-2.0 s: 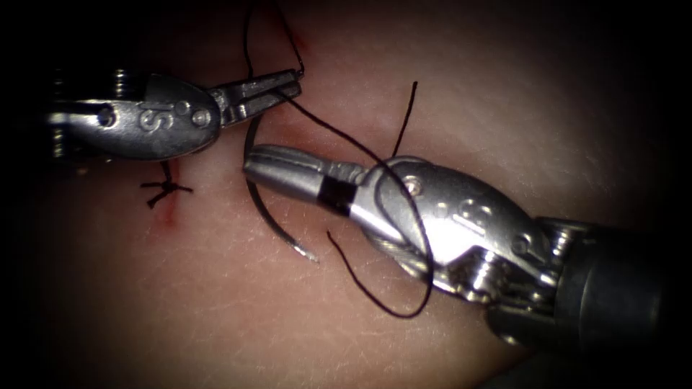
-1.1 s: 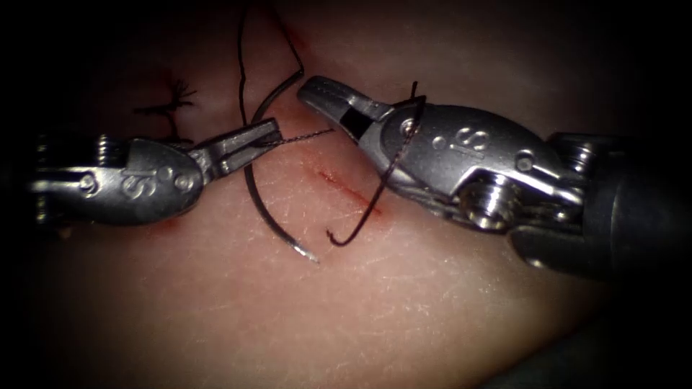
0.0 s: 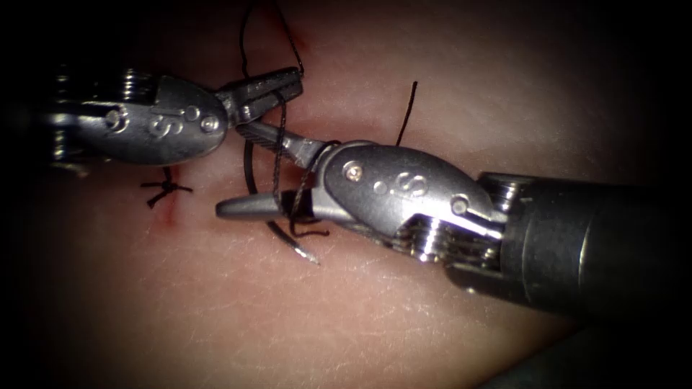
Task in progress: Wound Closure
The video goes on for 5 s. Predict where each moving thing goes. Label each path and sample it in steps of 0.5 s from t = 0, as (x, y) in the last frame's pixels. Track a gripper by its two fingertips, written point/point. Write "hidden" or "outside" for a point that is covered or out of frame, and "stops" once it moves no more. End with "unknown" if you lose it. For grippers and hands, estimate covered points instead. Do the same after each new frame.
curved suture needle: (257, 176) (257, 176) (257, 176) (259, 185) (262, 200) (265, 215) stops
black suture thread: (303, 140) (311, 144) (318, 150) (315, 159) (310, 168) (304, 177) (308, 169) (314, 157) (316, 153) (324, 144) (324, 132)
left gripper: (297, 71)/(302, 89) (302, 106)/(305, 123) (296, 144)/(299, 161) (290, 179)/(293, 195) (285, 213)/(288, 229) (280, 247)/(283, 262) (294, 223)/(297, 239) (313, 185)/(316, 202) (329, 153)/(332, 171) (330, 138)/(333, 156) (318, 111)/(320, 128)
right gripper: (217, 210)/(238, 126) (224, 225)/(242, 136) (245, 217)/(268, 129) (277, 204)/(304, 130) (313, 189)/(339, 136) (349, 174)/(375, 142) (358, 161)/(398, 130) (361, 148)/(417, 113) (378, 146)/(435, 120) (382, 112)/(394, 105) (360, 134)/(374, 128)

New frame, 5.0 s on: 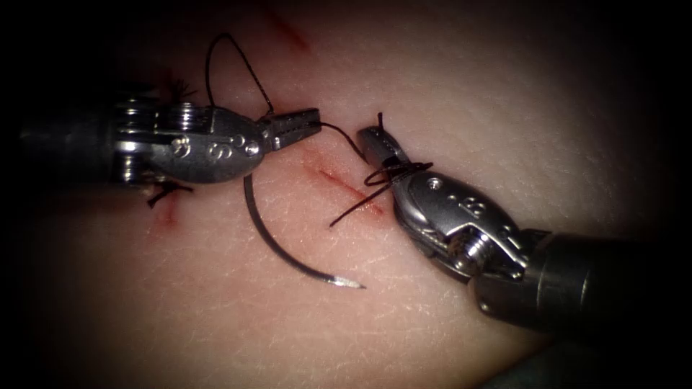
curved suture needle: (267, 218) (264, 217) (263, 211) (263, 199) (263, 194) (261, 188) (262, 175) (264, 166) (265, 163) (265, 157) (251, 171)
black suture thread: (324, 132) (321, 112) (322, 103) (330, 110) (338, 117) (344, 122) (343, 126) (338, 128) (345, 134) (365, 140) (349, 142)
right gripper: (360, 134)/(374, 128) (326, 172)/(340, 166) (303, 204)/(318, 198) (300, 227)/(316, 220) (298, 239)/(313, 233) (293, 246)/(309, 239) (287, 250)/(302, 243) (280, 252)/(295, 246) (260, 275)/(291, 252) (233, 305)/(289, 255) (294, 216)/(315, 195)

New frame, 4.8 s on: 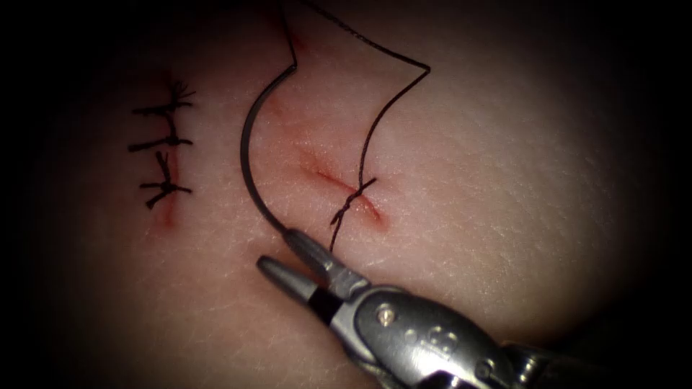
curved suture needle: (255, 160) (244, 187) (243, 192) (243, 192) (243, 192) (243, 192) (243, 192) (244, 194) (250, 212) (268, 256) (287, 292)
black suture thread: (369, 124) (319, 168) (330, 171) (328, 162) (319, 164) (314, 165) (307, 166) (297, 170) (281, 180) (256, 215) (223, 260)
left gripper: outside (231, 93)/(237, 111) (287, 150)/(291, 165) (315, 127)/(319, 142) (318, 124)/(320, 139) (315, 131)/(318, 146) (309, 138)/(311, 153) (295, 158)/(299, 175) (256, 215)/(259, 232) (205, 298)/(209, 314) (117, 370)/(121, 376)
right gripper: (259, 260)/(288, 232) (345, 150)/(356, 139) (315, 148)/(321, 135) (297, 203)/(296, 189) (317, 286)/(308, 272) (333, 324)/(293, 275) (337, 322)/(298, 279) (319, 288)/(310, 276) (331, 243)/(324, 231) (354, 217)/(347, 205) (362, 194)/(357, 183)

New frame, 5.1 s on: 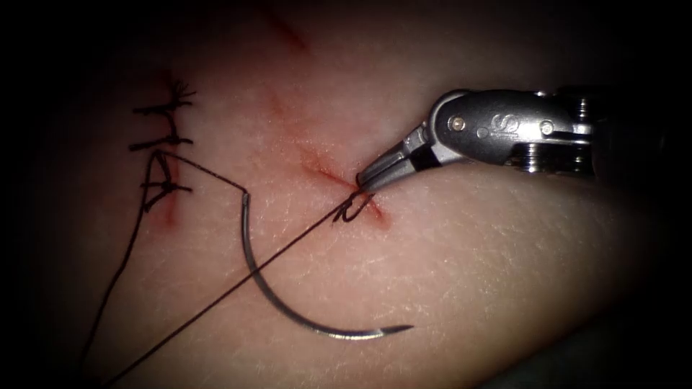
curved suture needle: (291, 298) (290, 302) (288, 299) (288, 297) (288, 297) (285, 295) (280, 265) (289, 249) (301, 238) stops
black suture thread: (216, 270) (225, 277) (234, 277) (238, 276) (250, 259) (252, 246) (310, 187) (339, 179) (357, 186) (341, 183) (318, 185)
left gripper: (97, 384)/(102, 388) outside outside outside outside (56, 292)/(61, 312) (176, 171)/(180, 195) (253, 126)/(254, 148) (310, 107)/(310, 125) (322, 133)/(322, 150) (316, 190)/(317, 207)
right gripper: (363, 190)/(358, 178) (373, 165)/(368, 151) (377, 152)/(372, 138) (380, 149)/(374, 135) (387, 173)/(379, 119) (463, 158)/(474, 88) (370, 144)/(379, 119) (318, 152)/(324, 138) (287, 164)/(293, 150) (296, 159)/(305, 144) (320, 140)/(335, 128)

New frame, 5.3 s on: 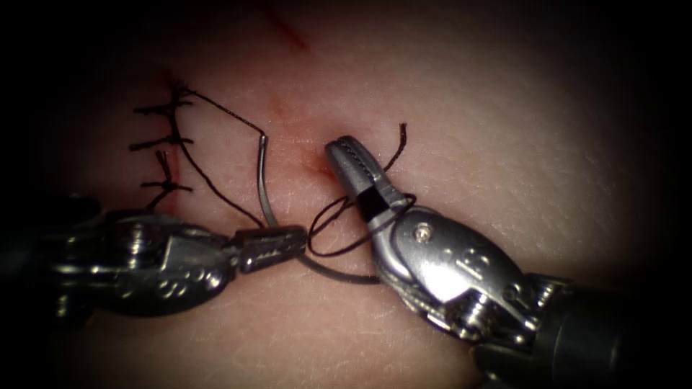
curved suture needle: (301, 242) (301, 242) (301, 242) (301, 242) (300, 241) (299, 238) (294, 222) (282, 188) (275, 168) stops
black suture thread: (308, 194) (308, 185) (308, 176) (303, 170) (298, 163) (300, 152) (308, 143) (327, 135) (338, 130) (337, 130) (333, 133)
left gripper: (304, 231)/(306, 249) (316, 208)/(318, 226) (329, 185)/(330, 203) (332, 178)/(333, 195) (329, 153)/(329, 170) (325, 88)/(326, 102) (323, 49)/(324, 62) outside outside outside outside
right gripper: (329, 147)/(347, 137) (345, 149)/(379, 139) (362, 151)/(410, 142) (365, 147)/(398, 139) (356, 149)/(368, 143) (341, 168)/(355, 162) (329, 187)/(343, 181) (319, 204)/(333, 198) (311, 219)/(327, 212) (312, 225)/(328, 219) (310, 234)/(326, 227)

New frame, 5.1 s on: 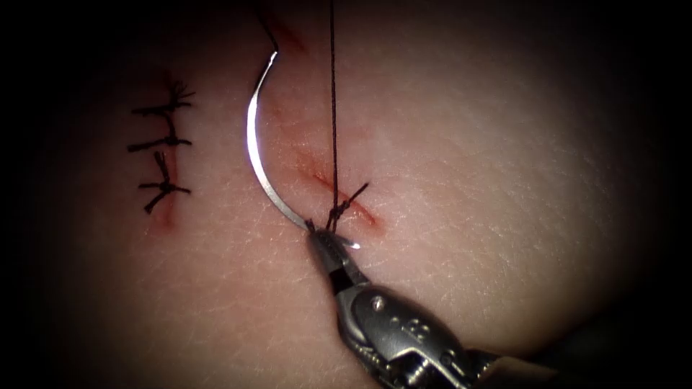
curved suture needle: (269, 165) (283, 164) (283, 164) (282, 161) (280, 158) (278, 155) (278, 155) (278, 155) (271, 164) (263, 177) (256, 187)
black suture thread: (332, 133) (348, 137) (354, 137) (350, 135) (347, 132) (344, 130) (345, 130) (341, 147) (346, 146) (354, 140) (360, 135)
right gripper: (309, 236)/(325, 229) (280, 264)/(343, 227) (316, 251)/(384, 211) (306, 219)/(371, 182) (296, 188)/(358, 153) (287, 157)/(345, 124) (284, 147)/(340, 114) (291, 132)/(313, 119) (346, 157)/(369, 142) (413, 193)/(447, 169) (466, 221)/(509, 190)

